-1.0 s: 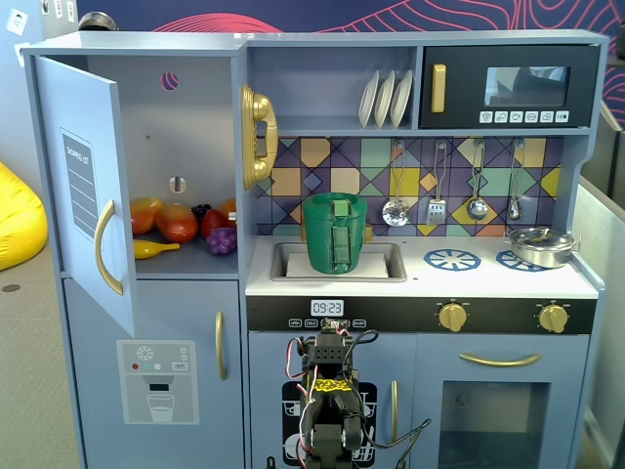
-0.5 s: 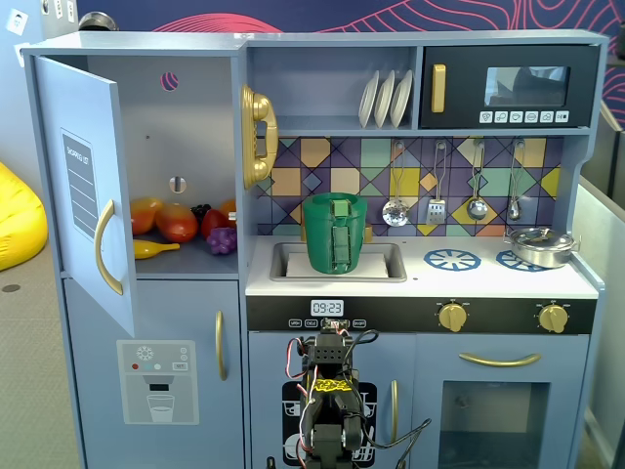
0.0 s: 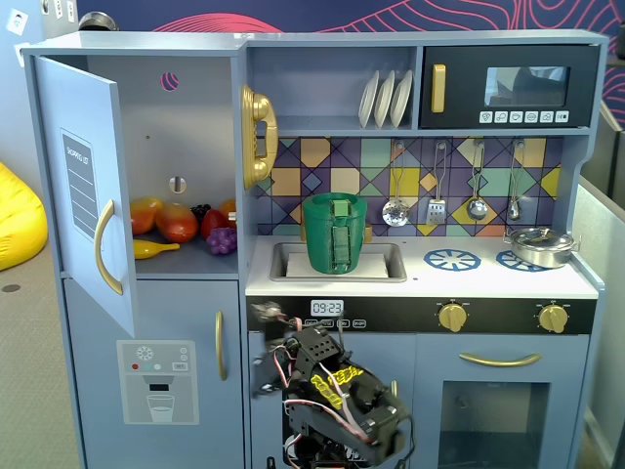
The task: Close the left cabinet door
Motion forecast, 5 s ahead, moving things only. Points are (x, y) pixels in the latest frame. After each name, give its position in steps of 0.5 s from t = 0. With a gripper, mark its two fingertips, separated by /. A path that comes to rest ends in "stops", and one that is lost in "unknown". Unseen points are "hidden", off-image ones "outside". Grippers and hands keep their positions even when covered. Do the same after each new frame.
blue cabinet door with shopping list: (89, 190) (89, 190) (89, 190) (89, 190) (97, 188) (121, 176) (136, 167) (139, 165) stops
black robot gripper: (256, 362)/(255, 371) (139, 369)/(135, 381) (95, 362)/(91, 376) (49, 347)/(45, 363) (52, 330)/(47, 345) (109, 288)/(101, 301) (172, 278)/(164, 290) (228, 300)/(225, 312) (298, 333)/(298, 345) (328, 361)/(328, 371) (330, 364)/(330, 374)

